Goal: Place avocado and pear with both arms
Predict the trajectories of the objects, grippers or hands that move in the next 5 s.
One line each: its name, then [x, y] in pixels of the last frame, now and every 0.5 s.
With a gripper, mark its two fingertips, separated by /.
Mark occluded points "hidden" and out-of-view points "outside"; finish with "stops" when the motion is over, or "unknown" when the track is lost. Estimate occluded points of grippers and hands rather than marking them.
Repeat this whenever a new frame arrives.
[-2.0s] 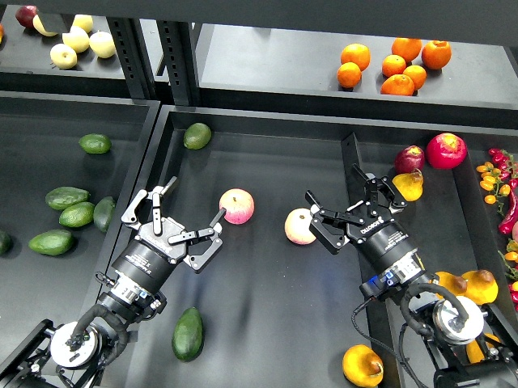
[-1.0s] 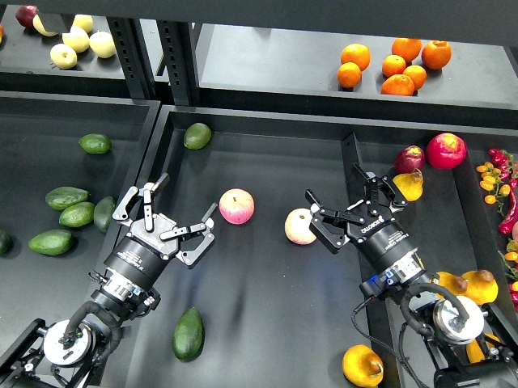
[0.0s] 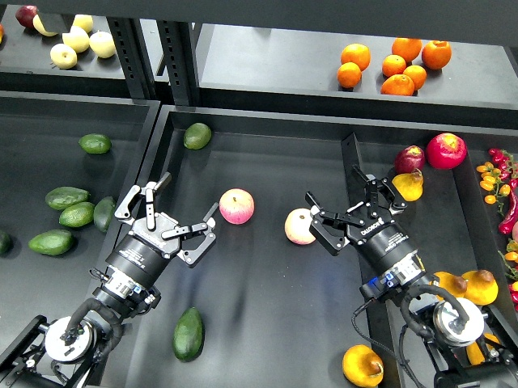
robot's left gripper: [179, 181]/[222, 210] [208, 163]/[246, 201] [225, 175]/[232, 226] [224, 198]/[204, 241] [222, 219]/[181, 237] [218, 262]/[175, 265] [201, 270]/[158, 269] [202, 282]/[160, 279] [202, 295]/[160, 290] [201, 309]/[160, 303] [192, 313]/[150, 307]
robot's right gripper: [352, 176]/[312, 197] [358, 176]/[317, 195] [388, 153]/[346, 168] [392, 132]/[349, 146] [391, 126]/[348, 141] [390, 127]/[347, 141] [389, 127]/[346, 141] [389, 126]/[346, 141] [392, 122]/[348, 137] stops

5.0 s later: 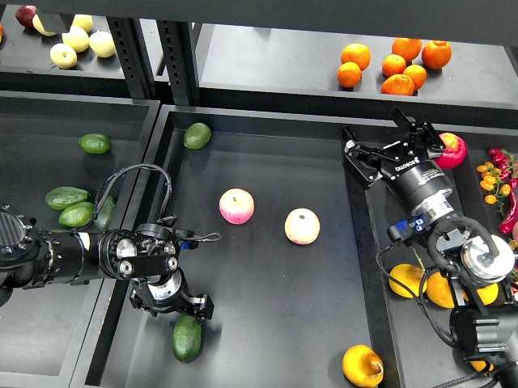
dark green avocado: [187, 336] [183, 339] [183, 339] [183, 347] [194, 303] [195, 234] [95, 214] [56, 239] [45, 274] [43, 281] [41, 285]
robot's left gripper: [192, 313]/[150, 307] [196, 318]/[155, 312] [196, 321]/[156, 316] [185, 336]/[173, 336] [190, 296]/[185, 297] [191, 210]/[185, 212] [101, 199]/[94, 203] [48, 236]/[41, 241] [38, 267]/[30, 274] [36, 281]/[27, 289] [35, 282]/[23, 291]

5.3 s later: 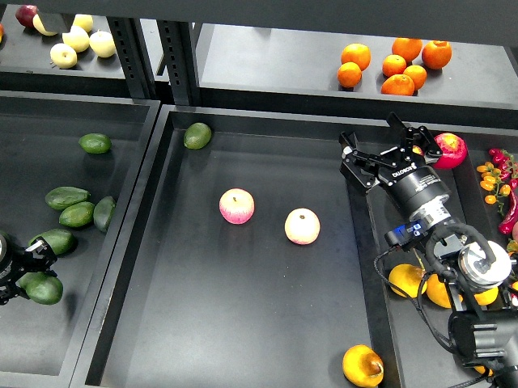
dark green avocado: [40, 287] [40, 291] [39, 295] stops
robot's left gripper: [37, 281]/[23, 293] [38, 280]/[15, 299] [41, 276]/[10, 301] [54, 242]/[19, 275] [55, 162]/[44, 204] [86, 134]/[97, 178] [133, 141]/[163, 174] [168, 159]/[202, 181] [170, 162]/[207, 182] [172, 177]/[208, 199] [173, 187]/[209, 209]
robot's right gripper: [389, 127]/[346, 142] [389, 127]/[346, 142] [388, 126]/[345, 142] [388, 127]/[345, 142] [384, 129]/[341, 144] [381, 133]/[339, 149] [355, 147]/[316, 168] [349, 152]/[318, 188] [327, 169]/[320, 218] [289, 219]/[302, 267] [327, 282]/[364, 310]

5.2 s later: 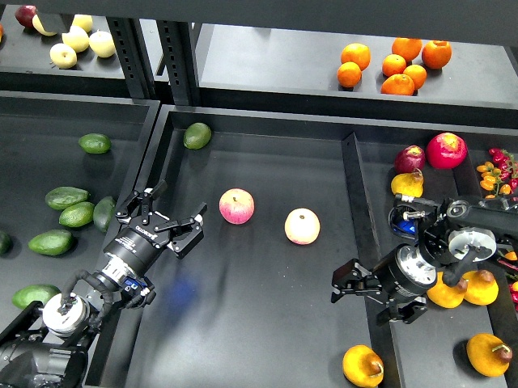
yellow pear: [363, 366] [363, 366] [363, 366] [363, 366] [363, 366] [369, 352] [374, 326] [379, 300] [411, 308] [438, 344] [435, 348]
robot's left gripper: [177, 189]/[213, 211] [180, 188]/[216, 211] [181, 190]/[216, 212] [182, 192]/[217, 215] [182, 195]/[218, 218] [182, 195]/[217, 218] [183, 196]/[218, 219] [185, 198]/[220, 222] stops
robot's right gripper: [341, 285]/[381, 307] [346, 312]/[389, 326] [349, 335]/[392, 346] [350, 346]/[386, 356] [357, 354]/[383, 362] [364, 358]/[375, 362] [356, 345]/[366, 350] [366, 292]/[375, 298] [415, 294]/[424, 302] [442, 336]/[451, 345] [436, 337]/[447, 346]

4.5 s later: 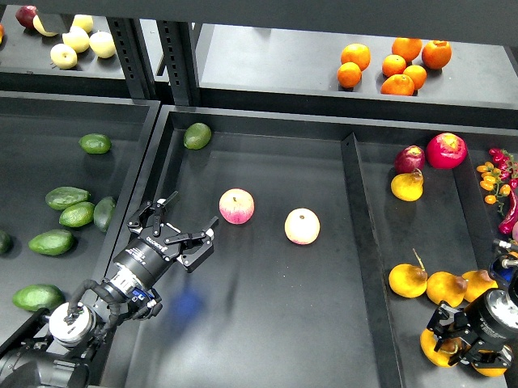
robot's left gripper: [188, 200]/[222, 224] [188, 200]/[222, 224] [188, 200]/[222, 224] [188, 200]/[222, 225] [188, 201]/[222, 225] [179, 211]/[214, 233] [181, 200]/[216, 223] [187, 183]/[223, 208] [188, 162]/[225, 189] [190, 167]/[227, 195] [188, 191]/[226, 219]
robot's right gripper: [443, 336]/[452, 345] [436, 337]/[446, 346] [431, 332]/[446, 346] [425, 324]/[459, 355] [440, 325]/[479, 363] [459, 321]/[481, 372] [446, 251]/[436, 297] [426, 217]/[397, 253] [403, 180]/[364, 194] [381, 197]/[341, 211] [363, 172]/[321, 194]

